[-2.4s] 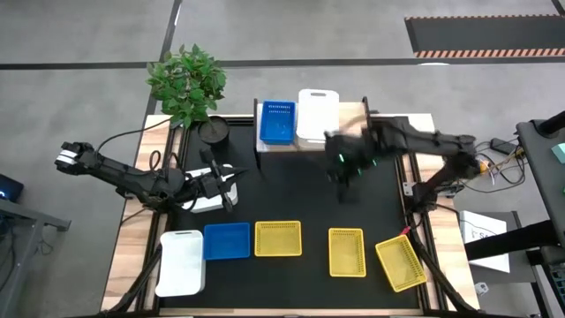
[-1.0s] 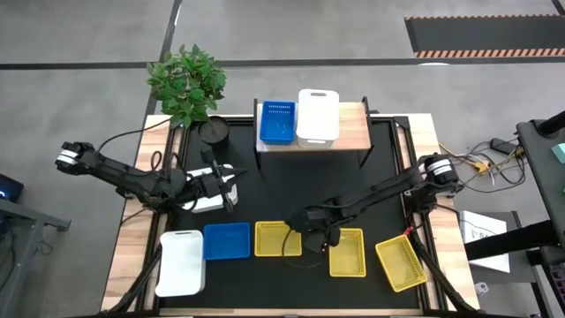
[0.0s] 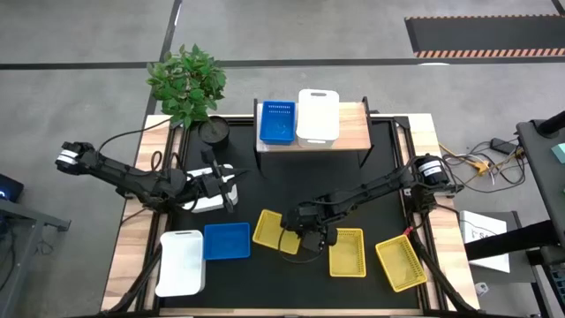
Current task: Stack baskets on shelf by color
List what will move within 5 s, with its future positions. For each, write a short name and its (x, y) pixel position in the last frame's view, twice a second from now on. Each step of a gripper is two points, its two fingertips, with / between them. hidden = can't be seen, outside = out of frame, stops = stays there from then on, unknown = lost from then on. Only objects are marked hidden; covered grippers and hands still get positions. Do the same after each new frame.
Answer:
yellow plastic basket: (278, 232) (282, 208) (291, 178) (328, 130) (359, 113) (358, 119) (355, 121) stops
left gripper: (248, 169)/(246, 171) (248, 169)/(246, 171) (248, 169)/(246, 171) (248, 169)/(246, 171) (248, 169)/(246, 171) (248, 169)/(246, 171) (248, 169)/(246, 171) (248, 169)/(246, 171) (248, 169)/(246, 171) (253, 185)/(252, 187) (273, 209)/(272, 212)
right gripper: (296, 238)/(298, 239) (299, 219)/(301, 222) (306, 196)/(308, 198) (335, 154)/(338, 156) (356, 136)/(358, 138) (355, 139)/(358, 141) (353, 140)/(356, 143) (352, 140)/(354, 146) (353, 141)/(355, 151) (343, 162)/(344, 171) (335, 170)/(336, 178)

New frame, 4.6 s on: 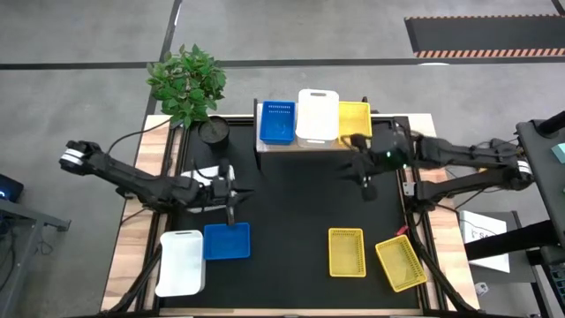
blue plastic basket: (227, 241) (227, 241) (227, 241) (227, 241) (227, 241) (227, 241) (225, 241) (259, 228) (286, 187) (280, 125) (272, 109)
left gripper: (254, 190)/(253, 193) (278, 213)/(276, 217) (274, 224)/(270, 227) (263, 232)/(256, 234) (252, 239)/(242, 240) (248, 240)/(245, 240) (247, 240)/(245, 240) (264, 242)/(262, 243) (282, 211)/(280, 212) (278, 147)/(275, 147) (272, 131)/(268, 131)
right gripper: (339, 168)/(340, 178) (335, 171)/(335, 178) (336, 172)/(337, 179) (339, 173)/(339, 179) (342, 174)/(342, 179) (342, 174)/(342, 179) (341, 174)/(341, 179) (342, 175)/(342, 181) (343, 176)/(343, 181) (346, 178)/(346, 183) (347, 178)/(347, 184)

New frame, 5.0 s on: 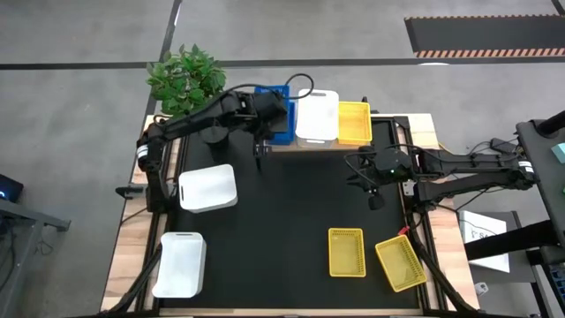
blue plastic basket: (272, 109) (276, 110) (277, 115) (277, 117) stops
white plastic basket: (208, 188) (208, 188) (208, 188) (208, 188) (208, 188) (208, 188) (208, 188) (208, 188) (206, 188) (207, 189) (221, 196)
left gripper: (272, 131)/(268, 131) (275, 131)/(272, 131) (276, 135)/(273, 135) (275, 135)/(272, 140) (273, 134)/(271, 144) (262, 159)/(261, 172) (248, 186)/(242, 196) (239, 186)/(229, 189) (236, 186)/(229, 188) (234, 187)/(230, 188) (238, 190)/(235, 194)
right gripper: (347, 178)/(347, 184) (347, 178)/(347, 184) (347, 178)/(347, 184) (347, 178)/(347, 184) (347, 178)/(347, 184) (347, 178)/(347, 184) (346, 178)/(346, 184) (346, 178)/(346, 184) (345, 180)/(345, 186) (342, 182)/(343, 189) (333, 187)/(334, 195)

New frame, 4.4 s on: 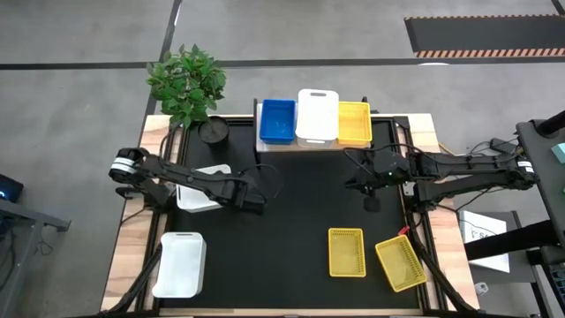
white plastic basket: (205, 188) (218, 194) (231, 201) (242, 206) (242, 206) (245, 205) (250, 200) (259, 197) (272, 194) (285, 174) (299, 144)
left gripper: (233, 186)/(230, 187) (237, 189)/(234, 193) (241, 192)/(239, 199) (247, 192)/(247, 201) (250, 188)/(253, 193) (246, 187)/(247, 189) (245, 182)/(246, 188) (242, 177)/(247, 187) (239, 176)/(245, 187) stops
right gripper: (344, 181)/(344, 187) (335, 186)/(336, 194) (325, 191)/(328, 201) (310, 195)/(314, 206) (275, 198)/(283, 207) (268, 205)/(274, 209) (268, 207)/(271, 209) (276, 207)/(279, 210) (289, 207)/(292, 210) (299, 191)/(302, 193) (306, 164)/(308, 166)

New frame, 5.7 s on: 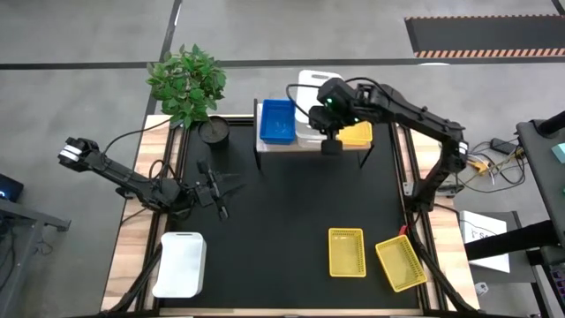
left gripper: (239, 174)/(245, 185) (239, 174)/(245, 185) (239, 174)/(245, 185) (239, 174)/(245, 185) (239, 174)/(245, 185) (239, 174)/(245, 185) (240, 174)/(245, 185) (240, 175)/(245, 185) (241, 176)/(246, 187) (244, 179)/(249, 190) (248, 181)/(251, 193)
right gripper: (315, 126)/(318, 128) (314, 128)/(316, 129) (312, 129)/(315, 131) (311, 129)/(315, 135) (311, 128)/(317, 137) (314, 128)/(319, 138) (315, 135)/(319, 145) (315, 143)/(320, 153) (320, 166)/(325, 176) (331, 211)/(338, 220) (338, 243)/(344, 250)

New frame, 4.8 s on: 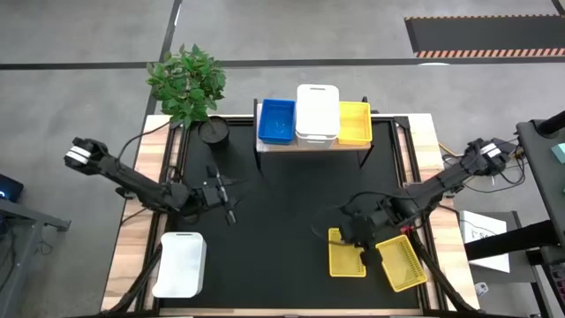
yellow plastic basket: (347, 253) (344, 253) (341, 253) (338, 254) (334, 232) (340, 179) (363, 122) (364, 109) (359, 114) (355, 119) (355, 120)
left gripper: (246, 180)/(250, 192) (251, 183)/(253, 194) (255, 185)/(256, 197) (260, 187)/(259, 200) (249, 176)/(253, 185) (238, 166)/(243, 176) stops
right gripper: (338, 238)/(345, 246) (337, 251)/(343, 256) (336, 263)/(340, 266) (335, 275)/(337, 276) (338, 256)/(341, 258) (346, 202)/(349, 204) (366, 147)/(369, 149) (364, 130)/(367, 132) (358, 133)/(360, 135) (352, 141)/(355, 144) (353, 160)/(356, 165)

